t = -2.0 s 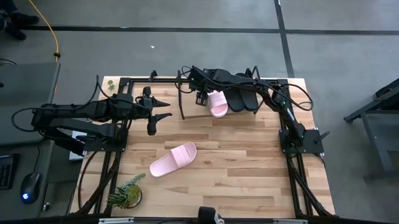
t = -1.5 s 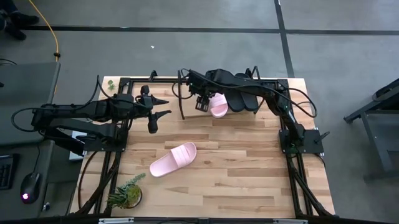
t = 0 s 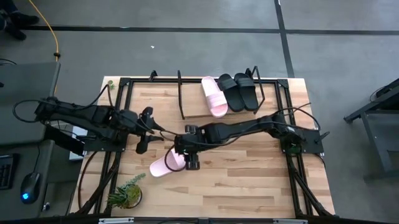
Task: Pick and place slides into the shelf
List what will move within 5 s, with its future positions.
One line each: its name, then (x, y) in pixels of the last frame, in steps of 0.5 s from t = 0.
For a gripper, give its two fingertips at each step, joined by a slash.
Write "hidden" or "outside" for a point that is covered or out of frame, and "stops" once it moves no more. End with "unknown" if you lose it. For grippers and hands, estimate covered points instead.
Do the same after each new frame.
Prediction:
robot's right gripper: (184, 155)/(184, 146) (182, 156)/(182, 147) (188, 153)/(188, 144) (192, 143)/(192, 133) (213, 125)/(213, 114) (241, 109)/(243, 99) (234, 119)/(235, 112) (216, 127)/(217, 121) (209, 132)/(210, 126) (204, 134)/(205, 129) (195, 142)/(195, 137)

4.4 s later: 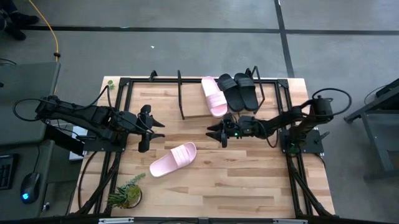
robot's right gripper: (206, 134)/(207, 129) (196, 141)/(197, 136) (190, 148)/(191, 143) (186, 154)/(187, 149) (184, 157)/(186, 152) (184, 157)/(186, 152) (183, 157)/(184, 152) (177, 161)/(178, 156) (178, 159)/(178, 158) stops

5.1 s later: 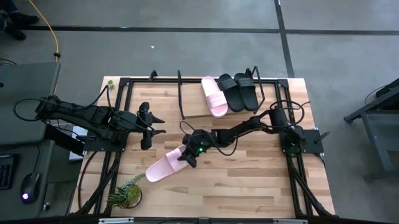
pink slide sandal: (168, 163) (171, 161) (176, 149) (184, 139) (189, 132) stops
robot's left gripper: (164, 123)/(165, 130) (164, 123)/(165, 130) (165, 123)/(165, 130) (176, 129)/(175, 137) (174, 137)/(173, 143) (182, 136)/(181, 140) (188, 131)/(188, 134) (195, 131)/(194, 135) (196, 132)/(196, 132) stops
robot's right gripper: (178, 159)/(178, 159) (179, 158)/(179, 158) (183, 150)/(183, 150) (194, 137)/(194, 137) (198, 134)/(198, 134) (197, 131)/(197, 131) (196, 133)/(196, 133) (196, 133)/(196, 133) (196, 133)/(196, 133) (196, 133)/(196, 131) (197, 132)/(198, 128)

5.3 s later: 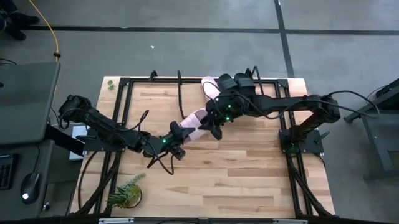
pink slide sandal: (190, 129) (191, 130) (192, 124) (192, 118) (193, 115) (197, 110) (201, 101) (198, 96) (196, 94) stops
robot's left gripper: (195, 131)/(195, 131) (195, 130)/(194, 130) (193, 126)/(193, 127) (193, 115)/(193, 116) (193, 109)/(193, 109) (197, 103)/(197, 103) (202, 93)/(202, 93) (195, 84)/(196, 85) stops
robot's right gripper: (198, 128)/(198, 124) (201, 119)/(201, 115) (207, 118)/(208, 113) (206, 133)/(206, 127) (207, 128)/(208, 122) (212, 128)/(212, 122) (217, 133)/(217, 126) stops

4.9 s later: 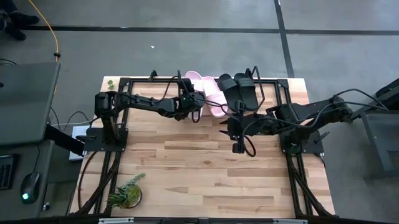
pink slide sandal: (195, 95) (194, 95) (192, 95) (192, 96) (192, 96) (192, 96) (191, 96) (191, 96) (192, 96) (195, 98) (197, 109)
robot's left gripper: (193, 85)/(193, 85) (192, 84)/(192, 84) (189, 85)/(190, 85) (190, 85)/(190, 86) (189, 85)/(190, 85) (188, 85)/(189, 85) (189, 86)/(189, 87) (190, 86)/(190, 87) (189, 86)/(189, 87) (194, 88)/(194, 88) (198, 96)/(198, 96)

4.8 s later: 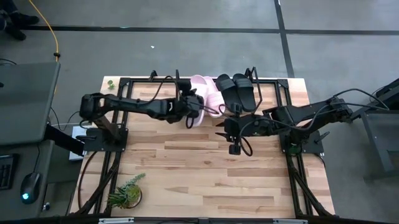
pink slide sandal: (196, 101) (199, 121) (188, 134) (186, 134) (185, 134) (185, 135) (183, 137) (182, 136) (186, 127) (194, 116) (199, 95)
robot's left gripper: (196, 89)/(196, 89) (203, 111)/(203, 111) (199, 125)/(199, 125) (195, 128)/(195, 128) (195, 127)/(195, 127) (197, 128)/(197, 128) (197, 129)/(197, 129) (196, 128)/(196, 128) (195, 111)/(195, 114) (189, 91)/(189, 100) (172, 80)/(175, 89)
robot's right gripper: (216, 133)/(216, 127) (216, 136)/(216, 130) (220, 136)/(219, 130) (214, 129)/(213, 124) (212, 129)/(211, 123) (207, 133)/(206, 127) (200, 137)/(199, 131) (196, 134)/(196, 133) (199, 126)/(199, 126) (205, 116)/(205, 116) (212, 97)/(212, 97)

